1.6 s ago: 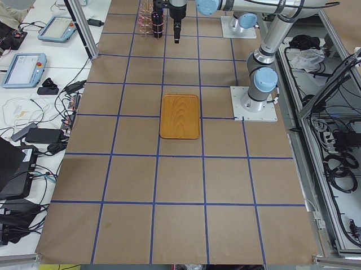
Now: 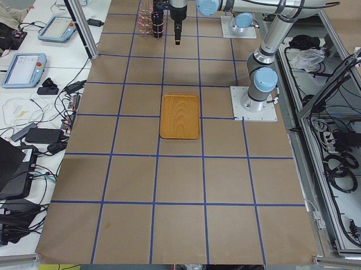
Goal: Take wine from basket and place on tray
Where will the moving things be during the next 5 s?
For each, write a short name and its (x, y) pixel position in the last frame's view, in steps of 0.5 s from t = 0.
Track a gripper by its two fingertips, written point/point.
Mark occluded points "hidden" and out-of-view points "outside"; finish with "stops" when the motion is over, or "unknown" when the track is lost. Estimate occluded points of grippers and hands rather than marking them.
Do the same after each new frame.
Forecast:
dark wine bottle: (159, 13) (159, 13) (159, 13) (159, 13) (159, 12) hidden hidden hidden (178, 27) (177, 47) (178, 51)
left gripper: (178, 44)/(178, 40) (179, 45)/(179, 41) (180, 46)/(180, 41) (180, 46)/(180, 42) (180, 46)/(180, 42) (179, 47)/(180, 42) (178, 48)/(178, 43) (176, 49)/(177, 44) stops
right gripper: outside outside outside outside outside outside outside outside (178, 11)/(178, 9) (178, 31)/(178, 28) (178, 34)/(178, 32)

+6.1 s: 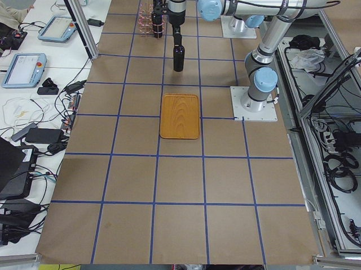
left gripper: (176, 48)/(177, 44) (177, 42)/(177, 38) (177, 40)/(178, 35) (176, 41)/(178, 36) (175, 41)/(179, 37) (176, 41)/(179, 37) (176, 41)/(179, 38) (176, 40)/(179, 38) (176, 40)/(179, 37) (177, 40)/(179, 37) (173, 45)/(176, 43)

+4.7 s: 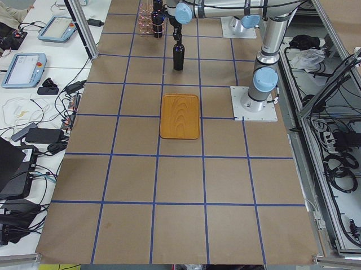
dark wine bottle: (179, 54) (174, 63) (168, 73) (165, 82) (172, 91) (179, 101) (180, 103) stops
left gripper: (177, 40)/(179, 37) (171, 48)/(174, 45) (166, 56)/(169, 54) (163, 65)/(166, 63) (170, 76)/(173, 74) (177, 88)/(180, 85) (177, 90)/(182, 86) (177, 91)/(182, 87) (177, 80)/(181, 76) (177, 63)/(179, 58) (179, 47)/(179, 42)

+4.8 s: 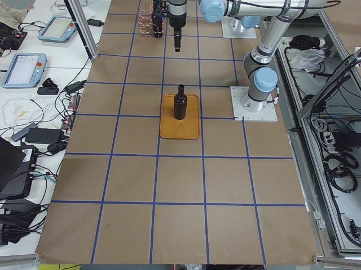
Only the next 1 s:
left gripper: (178, 51)/(178, 47) (180, 39)/(181, 35) (183, 39)/(183, 35)

